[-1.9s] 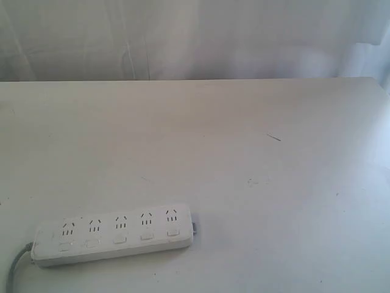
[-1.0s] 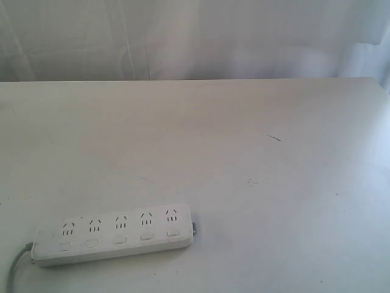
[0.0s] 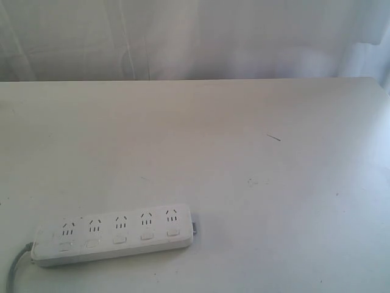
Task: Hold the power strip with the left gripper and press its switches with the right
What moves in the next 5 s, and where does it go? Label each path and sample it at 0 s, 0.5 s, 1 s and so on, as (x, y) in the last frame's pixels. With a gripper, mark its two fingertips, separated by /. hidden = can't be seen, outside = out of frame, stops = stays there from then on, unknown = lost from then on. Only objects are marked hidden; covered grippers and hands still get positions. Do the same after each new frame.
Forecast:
robot's left gripper: outside outside outside outside outside outside outside (18, 241)/(18, 246) (68, 202)/(68, 206) (86, 120)/(94, 191) (91, 159)/(86, 217)

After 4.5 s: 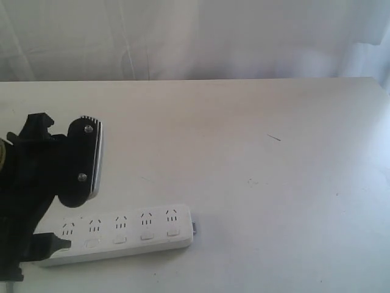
robot's left gripper: (86, 120)/(94, 191) (91, 159)/(86, 217) (107, 149)/(105, 205) (120, 145)/(124, 212) (122, 140)/(131, 206) (107, 142)/(117, 206) (70, 143)/(73, 204) (77, 159)/(82, 216) (78, 166)/(85, 221) (79, 177)/(80, 232) (81, 178)/(82, 233)

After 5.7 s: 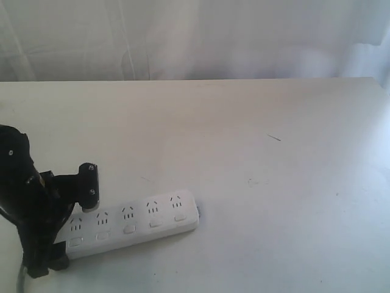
white power strip: (122, 226) (139, 189) (172, 201) (190, 242) (190, 256) (192, 254) (197, 247) (199, 244) (202, 242) (206, 239) (209, 239)
robot's left gripper: (85, 177)/(92, 219) (98, 148)/(117, 183) (133, 149)/(142, 192) (154, 168)/(149, 216) (154, 178)/(147, 227) (154, 178)/(147, 227) (153, 177)/(153, 225) (153, 177)/(155, 225) (154, 175)/(157, 222) (154, 175)/(160, 222) (153, 177)/(163, 222)
robot's right gripper: outside outside outside outside outside outside outside (360, 148)/(360, 148) (256, 209)/(256, 209) (172, 246)/(172, 246) (203, 213)/(203, 212)

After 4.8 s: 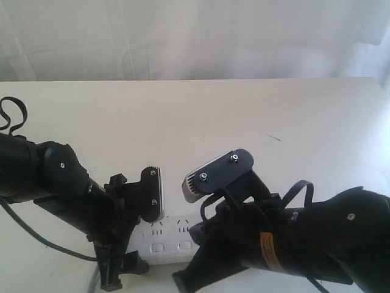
white power strip: (208, 237) (210, 241) (204, 250) (197, 256) (194, 260) (190, 264) (187, 268) stops
robot's left gripper: (154, 176)/(162, 222) (153, 184)/(162, 230) (152, 185)/(155, 233) (151, 187)/(149, 235) (150, 187)/(148, 236) (149, 189)/(147, 238) (145, 199)/(141, 249) stops
robot's right gripper: (192, 232)/(192, 232) (201, 215)/(201, 215) (199, 247)/(199, 247) (193, 256)/(194, 256) (197, 266)/(197, 266) (196, 259)/(196, 259) (219, 246)/(219, 246) (212, 269)/(212, 269) (206, 269)/(206, 269) (209, 275)/(209, 275) (212, 276)/(212, 275)

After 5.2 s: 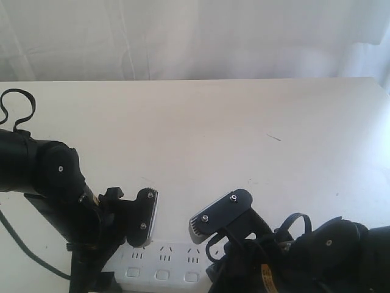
robot's right gripper: (212, 276)/(212, 275) (223, 280)/(223, 280) (219, 249)/(219, 249) (248, 264)/(248, 264) (250, 270)/(250, 270) (256, 260)/(256, 260) (247, 267)/(247, 267) (238, 261)/(238, 261) (233, 265)/(233, 265) (237, 269)/(237, 269) (244, 266)/(244, 266)

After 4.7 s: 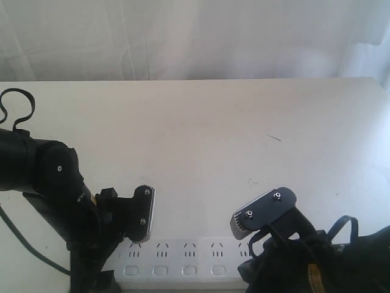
robot's left gripper: (140, 199)/(139, 248) (140, 199)/(139, 248) (140, 199)/(139, 248) (141, 198)/(140, 247) (141, 197)/(140, 247) (141, 130)/(148, 195) (64, 132)/(65, 136) (83, 132)/(84, 136) (88, 85)/(90, 89) (85, 49)/(87, 52) outside
robot's right gripper: (240, 271)/(240, 271) (246, 272)/(246, 272) (244, 268)/(244, 268) (258, 182)/(258, 182) (254, 193)/(254, 193) (253, 201)/(253, 201) (253, 203)/(253, 203) (256, 199)/(256, 199) (381, 103)/(381, 103) outside outside

